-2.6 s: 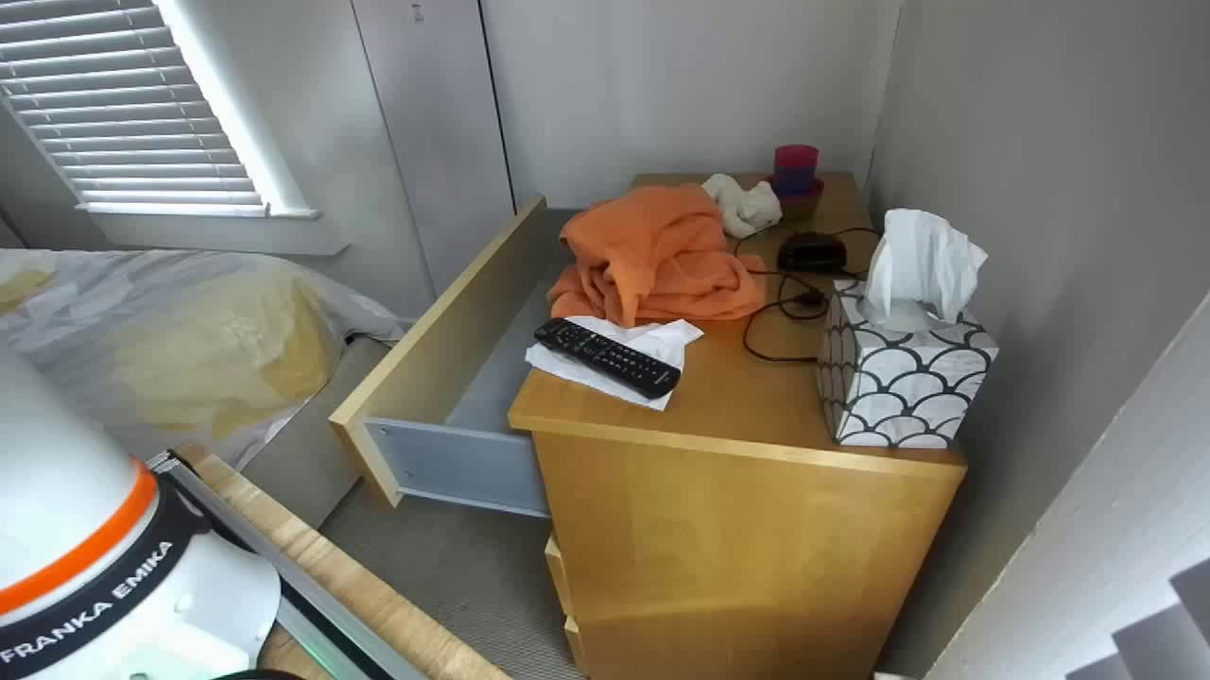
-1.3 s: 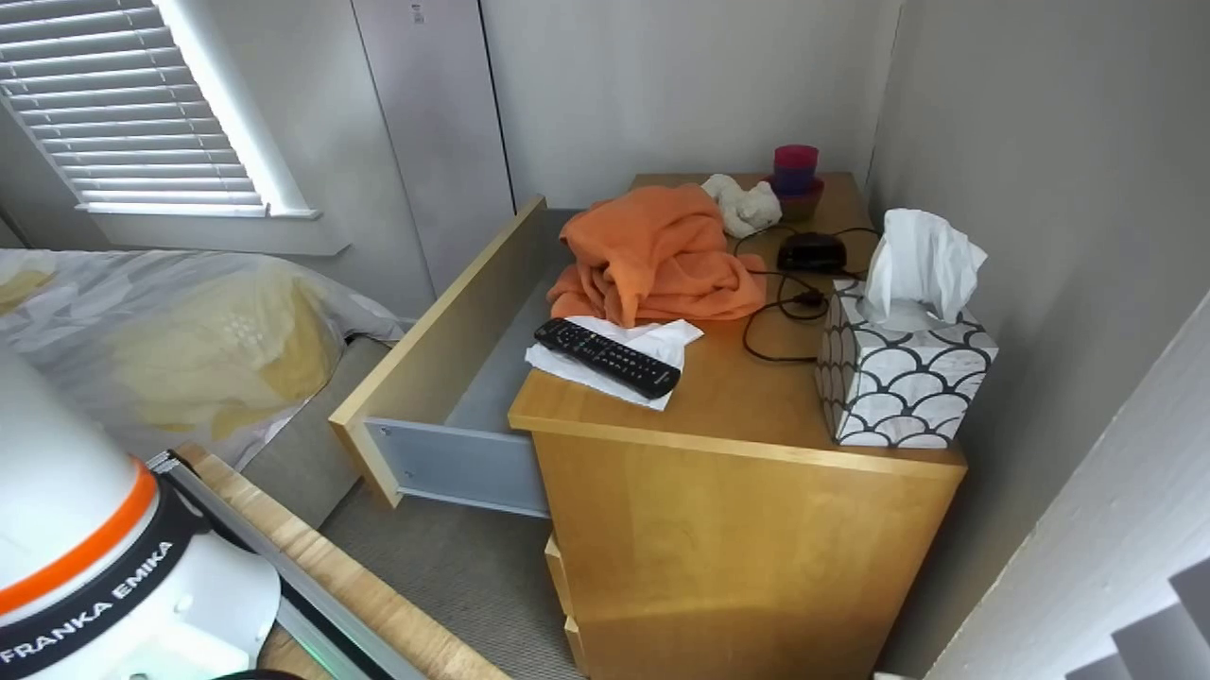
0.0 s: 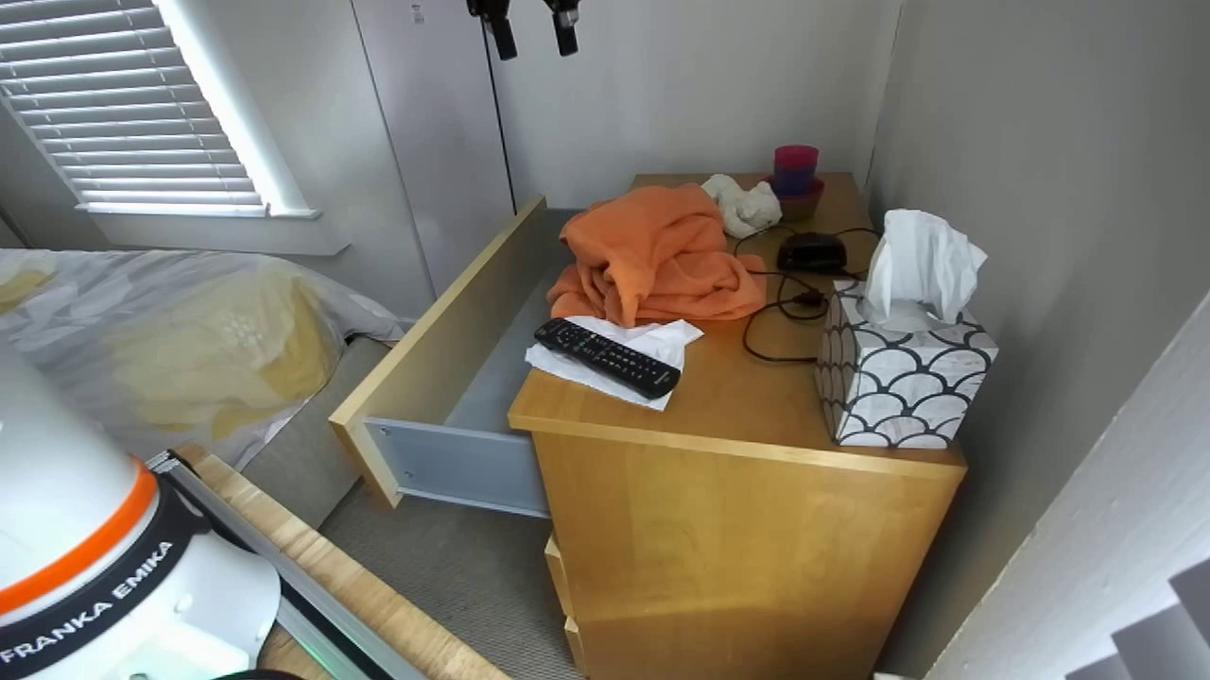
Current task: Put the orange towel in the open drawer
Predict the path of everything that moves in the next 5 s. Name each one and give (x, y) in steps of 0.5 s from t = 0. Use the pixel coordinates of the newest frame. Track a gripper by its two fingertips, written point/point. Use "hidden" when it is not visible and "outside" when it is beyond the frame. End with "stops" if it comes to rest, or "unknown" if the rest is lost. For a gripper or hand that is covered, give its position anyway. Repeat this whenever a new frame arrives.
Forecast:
orange towel: (652, 259) (652, 259) (652, 259) (652, 259) (652, 259) (646, 243) (639, 224) (632, 205) (586, 183) (591, 194) (579, 189)
gripper: (571, 57)/(515, 62) (588, 171)/(543, 168) (584, 221)/(539, 219) (607, 232)/(557, 248) (619, 244)/(584, 263) (603, 246)/(597, 250) (608, 170)/(605, 171) (576, 38)/(574, 39) (494, 3)/(491, 2) (495, 7)/(492, 7) outside

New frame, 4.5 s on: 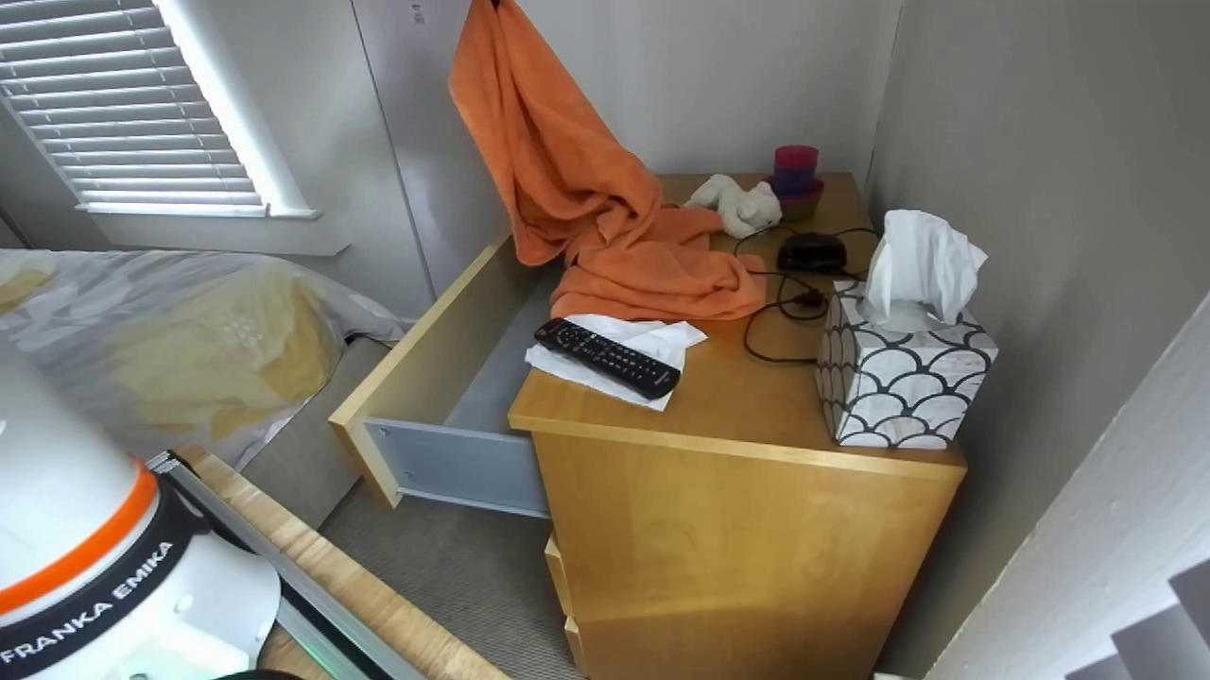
orange towel: (592, 195) (579, 189) (544, 167) (510, 160) (503, 181) (537, 198) (535, 223) (521, 254) (510, 266) (512, 272) (514, 304)
gripper: (495, 7)/(492, 7) outside outside outside outside outside (494, 39)/(491, 39) (459, 129)/(456, 130) (459, 136)/(457, 137) (463, 149)/(461, 149) (466, 228)/(464, 228)

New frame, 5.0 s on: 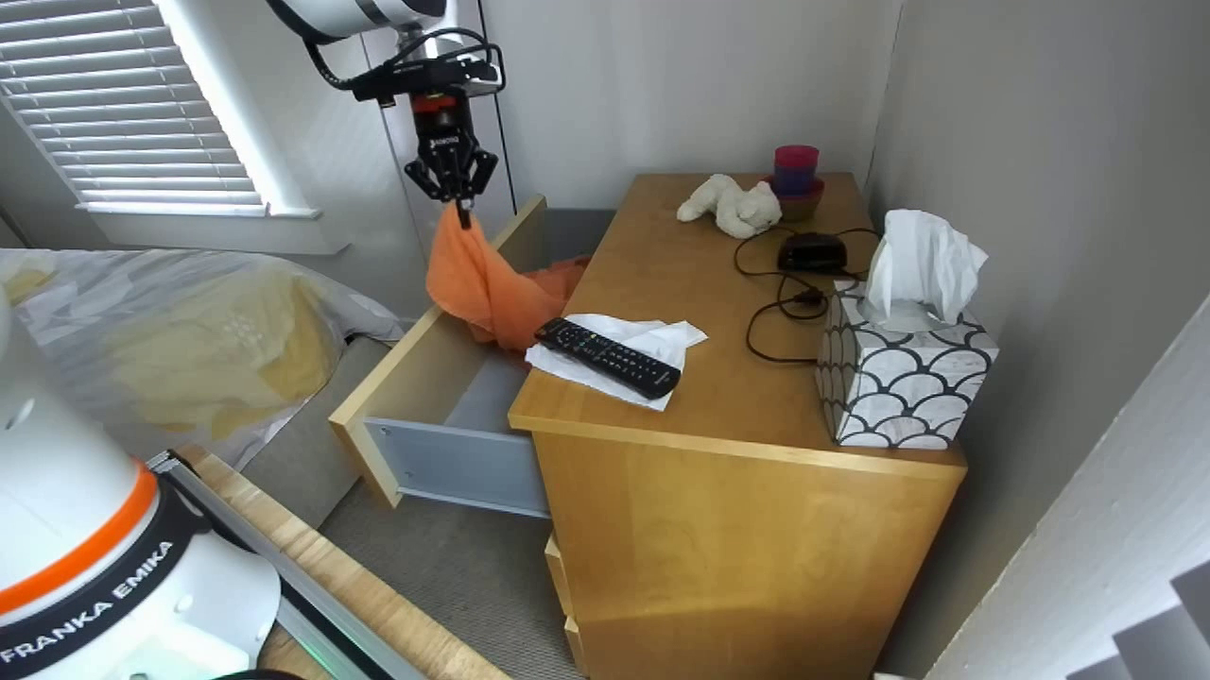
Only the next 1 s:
orange towel: (514, 304) (524, 351) (524, 351)
gripper: (466, 228)/(464, 228) (492, 222)/(461, 227) (526, 110)/(469, 116)

